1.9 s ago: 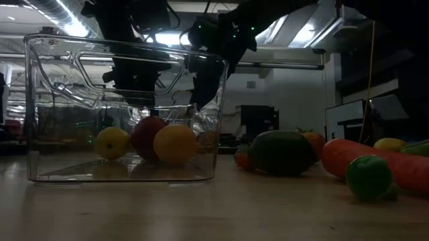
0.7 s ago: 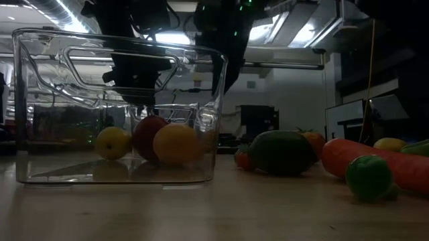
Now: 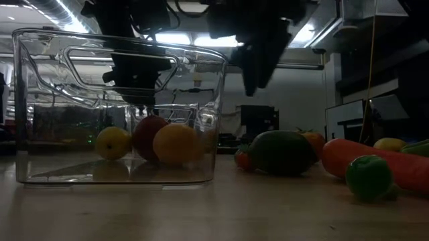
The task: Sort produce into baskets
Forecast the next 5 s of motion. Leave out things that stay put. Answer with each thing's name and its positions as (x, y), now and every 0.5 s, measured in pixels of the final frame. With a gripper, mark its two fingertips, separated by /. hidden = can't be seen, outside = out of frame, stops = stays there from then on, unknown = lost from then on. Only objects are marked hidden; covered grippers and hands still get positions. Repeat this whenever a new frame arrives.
small reddish-purple vegetable: hidden hidden hidden hidden hidden hidden (266, 119) (219, 85) (198, 73) (195, 90) hidden
robot's right gripper: (261, 88)/(250, 96) (287, 111)/(277, 116) (310, 153)/(296, 152) (303, 159)/(289, 158) (304, 167)/(292, 165) (293, 158)/(285, 157) (278, 125)/(269, 126) (213, 85)/(211, 82) (197, 75)/(197, 75) (192, 98)/(192, 96) (193, 104)/(194, 102)

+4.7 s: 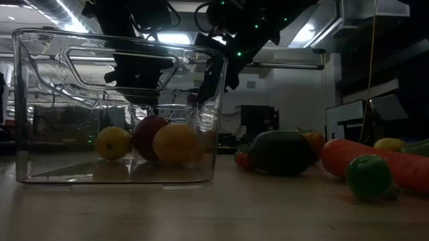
dark green avocado: (282, 153) (282, 153) (282, 153) (282, 153) (282, 153) (282, 153) (282, 153) (282, 153) (285, 153) (287, 153) (288, 130)
robot's right gripper: (193, 104)/(194, 102) (191, 102)/(193, 99) (188, 101)/(193, 96) (191, 87)/(196, 82) (234, 52)/(229, 59) (266, 39)/(268, 63) (276, 83)/(275, 96) (279, 130)/(278, 129) (283, 148)/(281, 143) (290, 161)/(285, 154) (292, 143)/(288, 140)

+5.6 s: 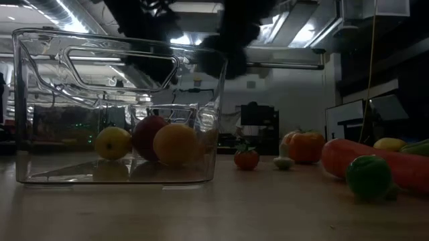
dark green avocado: (222, 58) (130, 66) (127, 89) (123, 100) (110, 122) (97, 145) stops
robot's left gripper: (167, 86)/(175, 83) (167, 49)/(174, 44) (153, 41)/(159, 35) (121, 42)/(122, 31) (18, 17)/outside outside outside outside outside outside outside
robot's right gripper: (219, 57)/(223, 66) (123, 66)/(136, 74) (118, 88)/(131, 92) (116, 88)/(134, 94) (113, 87)/(136, 94) (118, 91)/(140, 95) stops

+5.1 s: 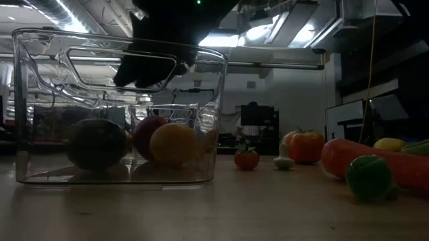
dark eggplant: hidden hidden (1, 72) (2, 46) (4, 20) (34, 52) (107, 51) (152, 70) (167, 104) hidden hidden
robot's left gripper: outside outside outside outside outside (10, 66)/outside (117, 45)/(118, 49) (161, 64)/(169, 65) (173, 109)/(181, 109) (171, 127)/(179, 128) (172, 127)/(180, 128)
robot's right gripper: (119, 84)/(139, 88) (174, 56)/(180, 64) (235, 56)/(228, 58) (279, 71)/(275, 68) (286, 86)/(284, 82) (284, 84)/(281, 80) stops

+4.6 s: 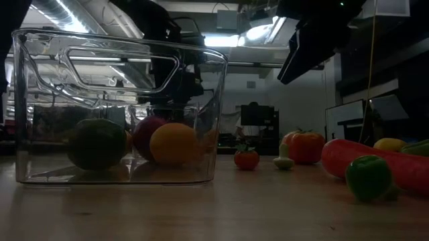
large orange carrot: (382, 165) (382, 165) (382, 165) (382, 165) (382, 165) (383, 166) (385, 165) (378, 151) (310, 103) (219, 74) (190, 87)
robot's left gripper: (171, 127)/(179, 128) (172, 127)/(180, 128) (170, 128)/(182, 130) (170, 128)/(182, 130) (170, 128)/(182, 130) (170, 128)/(182, 130) (170, 128)/(182, 130) (170, 127)/(181, 129) (175, 105)/(184, 105) (154, 74)/(160, 73) (141, 55)/(148, 52)
robot's right gripper: (282, 83)/(279, 80) (282, 82)/(279, 80) (282, 82)/(279, 80) (318, 60)/(304, 91) (327, 104)/(337, 128) (341, 145)/(350, 159) (355, 174)/(358, 180) (341, 161)/(342, 169) (259, 95)/(263, 110) (190, 58)/(197, 67) (178, 79)/(187, 84)

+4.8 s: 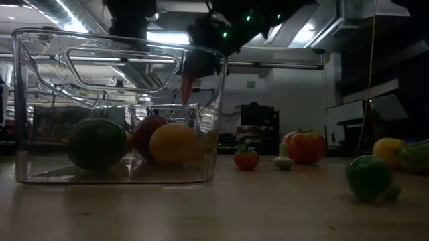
large orange carrot: (190, 78) (190, 101) (190, 118) hidden hidden hidden hidden hidden hidden hidden hidden
robot's left gripper: (143, 59)/(149, 57) (141, 55)/(148, 52) (141, 55)/(148, 52) (141, 55)/(149, 52) (142, 71)/(149, 68) (171, 68)/(175, 58) (180, 63)/(182, 50) (179, 58)/(180, 44) stops
robot's right gripper: (177, 71)/(186, 77) (180, 89)/(189, 94) (178, 107)/(189, 111) (181, 97)/(194, 101) (242, 75)/(241, 86) (277, 85)/(260, 96) (286, 112)/(262, 116) (289, 138)/(272, 138) (290, 150)/(274, 148) (289, 154)/(273, 152) (290, 157)/(276, 155)

